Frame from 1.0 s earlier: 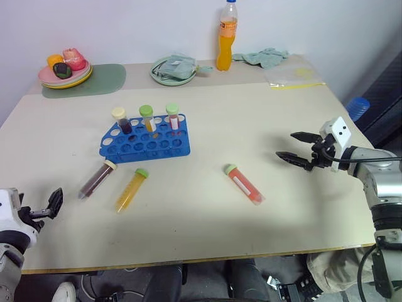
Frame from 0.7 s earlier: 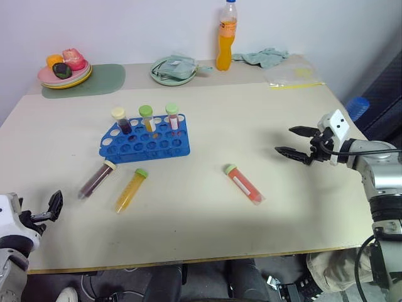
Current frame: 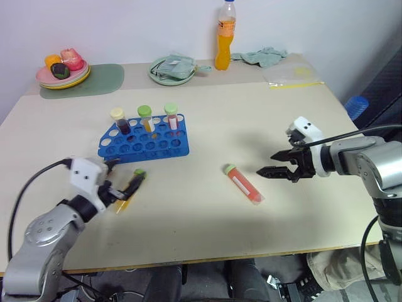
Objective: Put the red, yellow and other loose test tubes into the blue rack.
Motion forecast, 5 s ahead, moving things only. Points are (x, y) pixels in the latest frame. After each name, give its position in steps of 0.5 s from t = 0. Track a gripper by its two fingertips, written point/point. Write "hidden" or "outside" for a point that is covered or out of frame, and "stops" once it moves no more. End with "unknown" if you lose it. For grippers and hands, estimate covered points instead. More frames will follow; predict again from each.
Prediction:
red test tube with light green cap: (244, 184) (244, 184) (243, 184) (187, 126) (169, 131) (170, 125) (171, 123) (170, 125) (174, 131) stops
left gripper: (120, 159)/(145, 172) (178, 182)/(195, 209) (172, 187)/(190, 213) (116, 152)/(144, 158) (106, 161)/(136, 166) (108, 164)/(138, 169) (117, 162)/(147, 168) (119, 162)/(148, 168) (107, 166)/(134, 167) (111, 175)/(116, 176) (139, 188)/(144, 190)
right gripper: (270, 157)/(256, 172) (241, 171)/(236, 176) (236, 174)/(231, 181) (192, 115)/(177, 123) (172, 119)/(160, 127) (173, 113)/(160, 119) (173, 109)/(161, 115) (172, 112)/(159, 121) (178, 105)/(160, 125) (189, 126)/(178, 153) (192, 157)/(191, 187)

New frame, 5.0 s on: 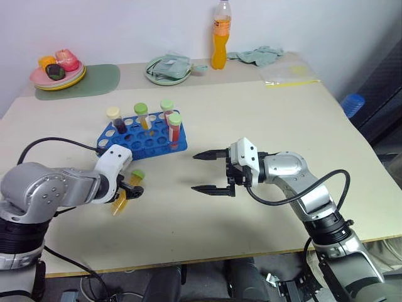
yellow test tube with green cap: (131, 191) (125, 187) (138, 137) (151, 121) (153, 121) (153, 135) (150, 136) stops
dark purple test tube with cream cap: (97, 180) (97, 180) (97, 180) (97, 180) (97, 180) (97, 180) (97, 180) (97, 180) (92, 182) (106, 159) (105, 116)
left gripper: (139, 188)/(144, 190) (130, 182)/(136, 185) (135, 132)/(146, 132) (143, 118)/(156, 117) (145, 119)/(160, 118) (133, 116)/(165, 116) (72, 112)/(107, 113) (92, 179)/(99, 183) (99, 176)/(103, 179) (102, 152)/(115, 161) (97, 111)/(112, 109)
right gripper: (192, 157)/(191, 187) (191, 159)/(188, 190) (188, 161)/(185, 190) (190, 159)/(185, 187) (190, 159)/(185, 187) (190, 159)/(185, 187) (190, 162)/(185, 191) (184, 161)/(180, 191) (183, 158)/(178, 187) (184, 162)/(179, 191) (182, 162)/(178, 191)

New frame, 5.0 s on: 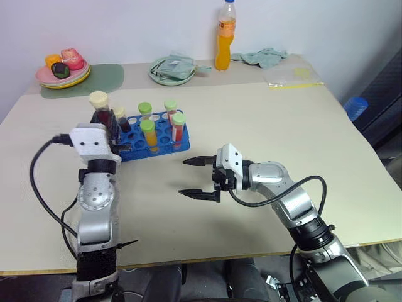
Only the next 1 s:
dark purple test tube with cream cap: (105, 116) (122, 127) (122, 141)
left gripper: (97, 111)/(112, 109) (115, 122)/(128, 120) (109, 127)/(138, 125)

